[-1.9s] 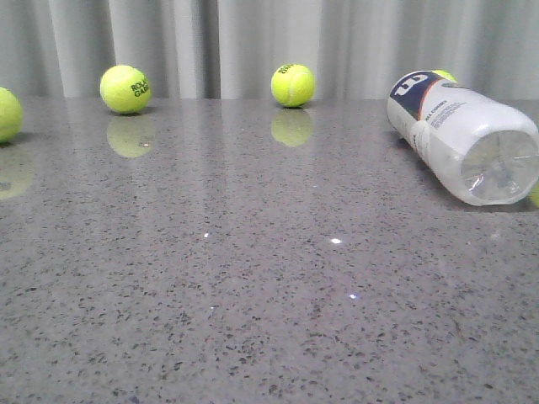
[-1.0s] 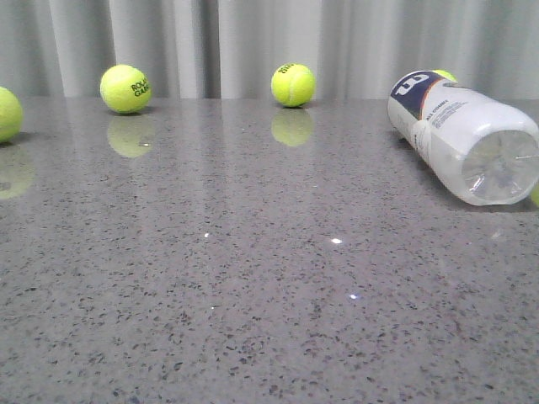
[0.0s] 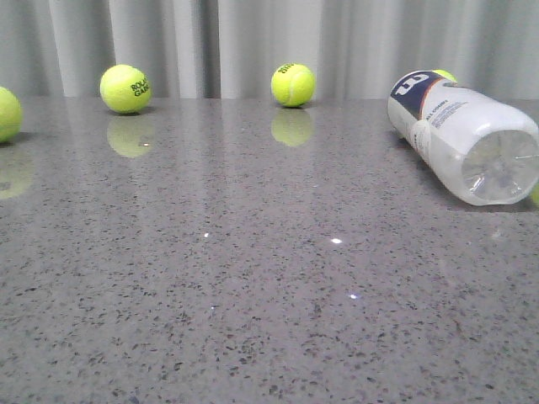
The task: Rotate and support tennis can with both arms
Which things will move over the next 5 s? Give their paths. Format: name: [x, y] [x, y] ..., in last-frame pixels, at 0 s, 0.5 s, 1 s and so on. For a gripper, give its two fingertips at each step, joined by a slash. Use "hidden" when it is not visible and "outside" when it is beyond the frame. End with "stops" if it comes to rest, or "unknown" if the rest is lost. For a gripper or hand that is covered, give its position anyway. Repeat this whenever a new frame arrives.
white and blue tennis can: [461, 136] [461, 136] [461, 136] [467, 139] [419, 82] [372, 24] [323, 92] [306, 129] stops
robot's right gripper: outside outside [453, 32]/[523, 40] [418, 109]/[480, 118] [421, 98]/[474, 106] outside [280, 112]/[277, 86] [283, 140]/[279, 113] [284, 141]/[279, 110] [286, 126]/[281, 94] [289, 108]/[284, 77]

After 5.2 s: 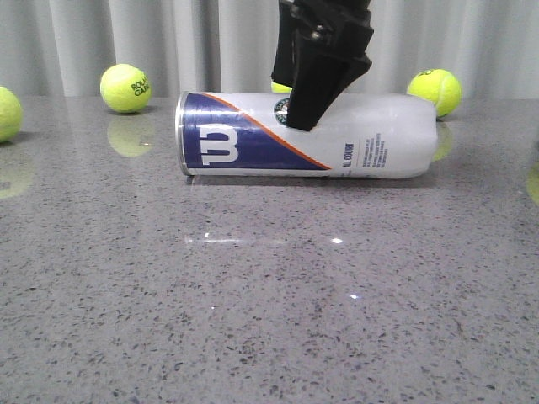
robot's right gripper: [292, 106]/[286, 75] [300, 103]/[291, 74] outside outside outside outside outside stops

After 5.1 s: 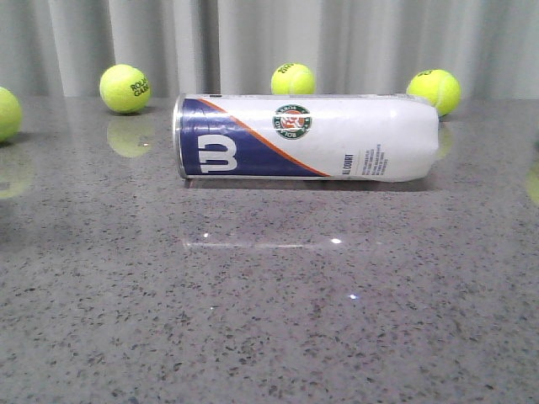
white and blue tennis can: [306, 137] [306, 137] [306, 137] [306, 137] [307, 137] [254, 54] [169, 3] [61, 18] [18, 56] [10, 91] [7, 99]
robot's left gripper: outside [2, 68]/[57, 15] [125, 120]/[157, 65] [163, 131]/[187, 71] [211, 143]/[229, 93] [201, 64]/[202, 60] outside outside outside outside outside

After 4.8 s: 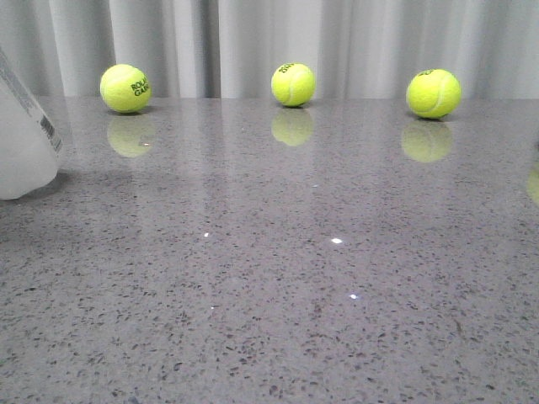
white and blue tennis can: [7, 105] [7, 92] [7, 85] stops

